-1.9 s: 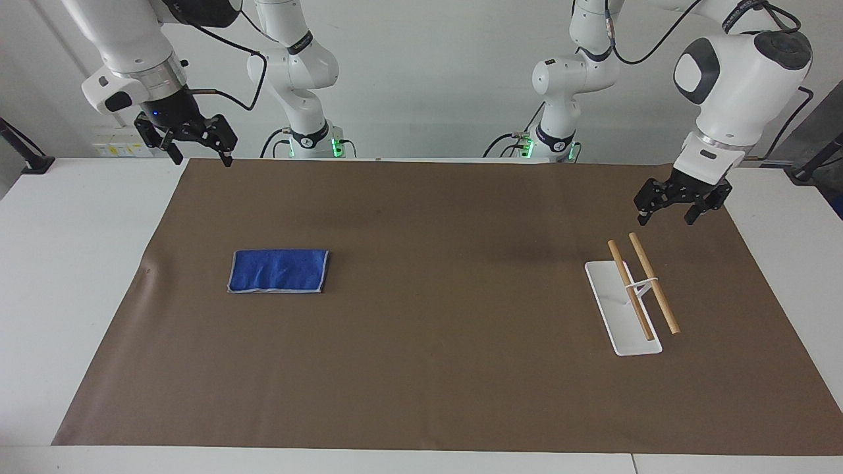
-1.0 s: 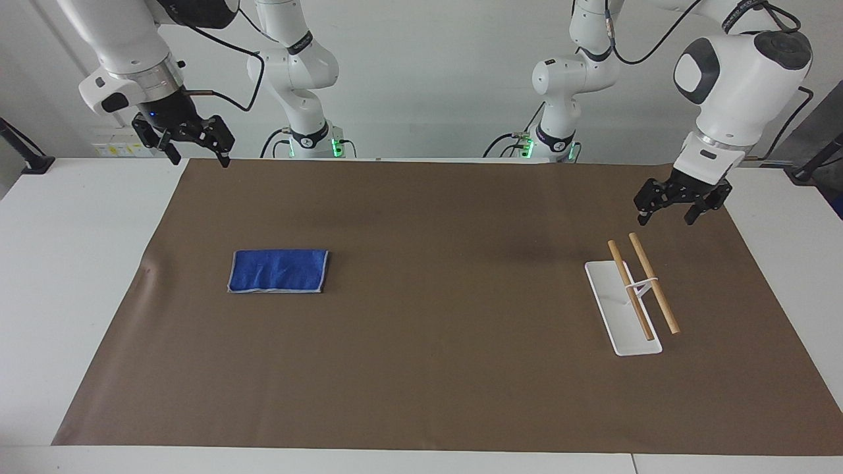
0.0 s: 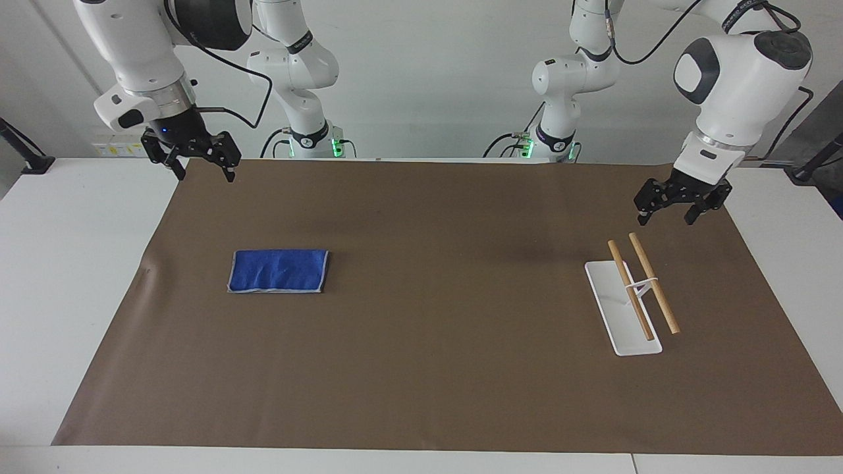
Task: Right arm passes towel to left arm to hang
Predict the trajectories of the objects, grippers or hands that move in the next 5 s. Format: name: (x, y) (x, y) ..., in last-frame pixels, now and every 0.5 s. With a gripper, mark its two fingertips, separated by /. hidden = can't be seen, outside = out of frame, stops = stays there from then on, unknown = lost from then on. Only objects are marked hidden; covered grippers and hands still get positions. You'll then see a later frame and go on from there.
blue towel: (278, 271) (278, 271) (278, 271) (278, 271) (278, 271) (279, 271) (291, 274) (295, 279) (301, 277) (340, 272) (366, 268)
robot's right gripper: (182, 175)/(227, 177) (213, 223)/(255, 224) (239, 268)/(276, 266) (247, 275)/(283, 272) (251, 270)/(285, 267) (252, 271)/(285, 268) (274, 273)/(279, 273) (276, 272)/(279, 272) (298, 265)/(301, 265) (325, 263)/(327, 263) (378, 256)/(378, 256)

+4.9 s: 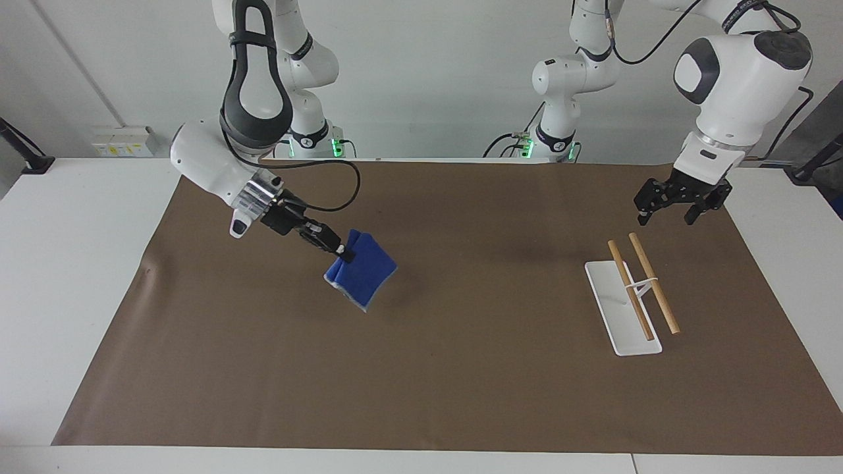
blue towel: (362, 269) (400, 265) (428, 262) (440, 258) (448, 255) (449, 255) (456, 250) (463, 248) (469, 252) (480, 257) (558, 287)
robot's left gripper: (644, 223)/(687, 222) (636, 222)/(680, 222) (607, 220)/(646, 213) (574, 236)/(586, 215) (554, 241)/(549, 218) (524, 261)/(511, 240) (498, 265)/(485, 245) (492, 268)/(486, 257) (496, 268)/(496, 268) (532, 284)/(532, 283) (579, 301)/(578, 300)
robot's right gripper: (372, 256)/(373, 257) (410, 251)/(410, 251) (430, 245)/(429, 246) (430, 245)/(430, 246) (430, 245)/(430, 246) (433, 244)/(432, 245) (443, 239)/(442, 240) (448, 237)/(448, 238) (448, 237)/(447, 238) (426, 247)/(428, 252) (368, 273)/(392, 273)

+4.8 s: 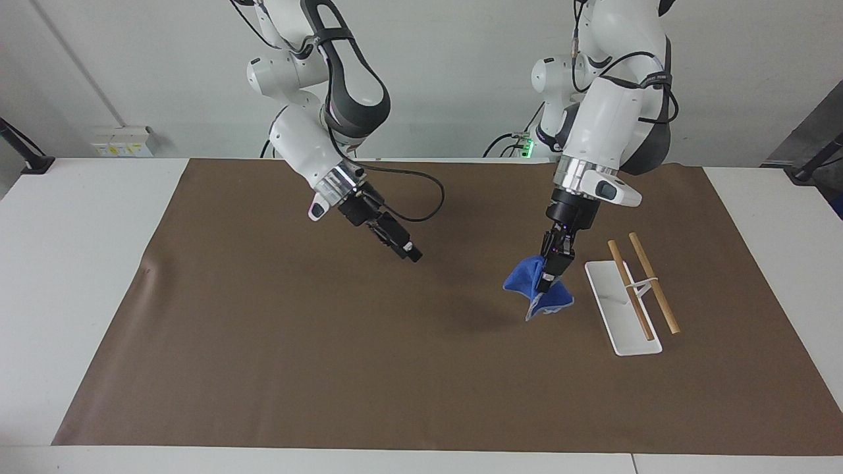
blue towel: (539, 286) (584, 288) (629, 290) (651, 291) (651, 290) (649, 290) (643, 291) stops
robot's left gripper: (549, 293)/(549, 293) (619, 304)/(619, 303) (672, 287)/(671, 286) (714, 263)/(713, 263) (703, 274)/(703, 273) (704, 291)/(704, 291) (694, 297)/(694, 297) (694, 303)/(693, 296) (718, 308)/(714, 283) (681, 276)/(703, 252) (655, 220)/(693, 204)
robot's right gripper: (383, 267)/(402, 268) (368, 273)/(392, 273) (368, 273)/(392, 273) (361, 273)/(389, 272) (361, 273)/(389, 272) (354, 267)/(384, 267) (329, 246)/(340, 257) (317, 246)/(336, 255) (261, 246)/(298, 251) (207, 198)/(248, 202) (189, 170)/(232, 176)

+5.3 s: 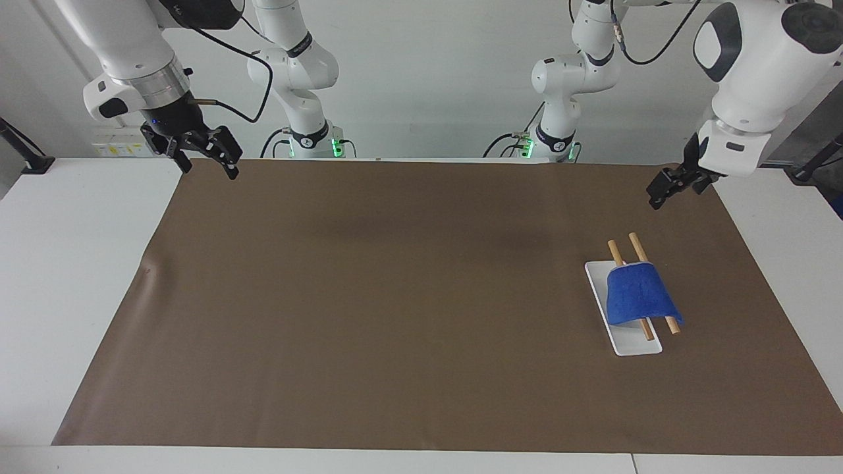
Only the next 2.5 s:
robot's left gripper: (662, 187)/(703, 173) (661, 188)/(702, 175) (652, 189)/(696, 185) (662, 196)/(709, 193) stops

